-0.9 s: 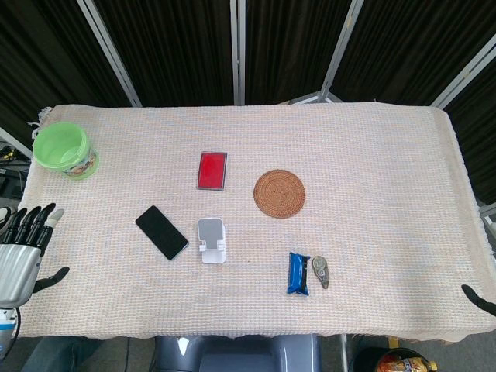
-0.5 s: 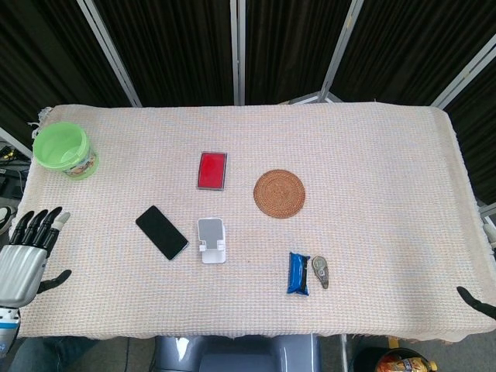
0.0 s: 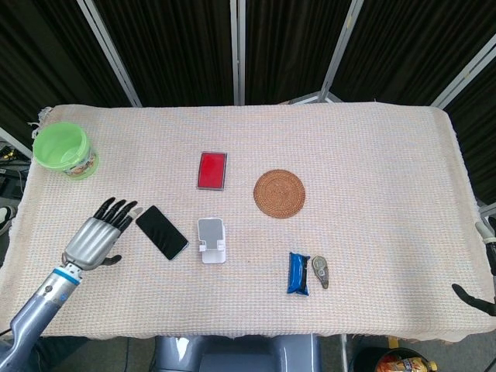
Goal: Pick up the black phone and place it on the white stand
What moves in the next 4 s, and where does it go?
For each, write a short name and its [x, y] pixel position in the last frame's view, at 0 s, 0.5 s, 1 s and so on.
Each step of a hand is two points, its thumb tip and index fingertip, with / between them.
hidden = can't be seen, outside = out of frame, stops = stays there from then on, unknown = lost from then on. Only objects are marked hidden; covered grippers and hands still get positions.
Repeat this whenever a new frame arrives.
black phone: [162, 232] [162, 232] [162, 232] [160, 234] [158, 230] [162, 207] [189, 210] [205, 216] [211, 219]
left robot hand: [120, 257]/[141, 209] [140, 247]/[173, 211] [147, 249]/[179, 219] [151, 250]/[179, 225] [149, 246]/[176, 223] [154, 225]/[180, 204] [175, 224]/[211, 225] [188, 226]/[228, 239] [194, 227]/[233, 243]
right robot hand: [453, 285]/[477, 223] [455, 279]/[479, 219] [455, 279]/[479, 218] [455, 279]/[478, 218] [454, 280]/[477, 219] [456, 281]/[482, 220] [463, 283]/[491, 223] [468, 284]/[494, 226] [470, 283]/[494, 226]

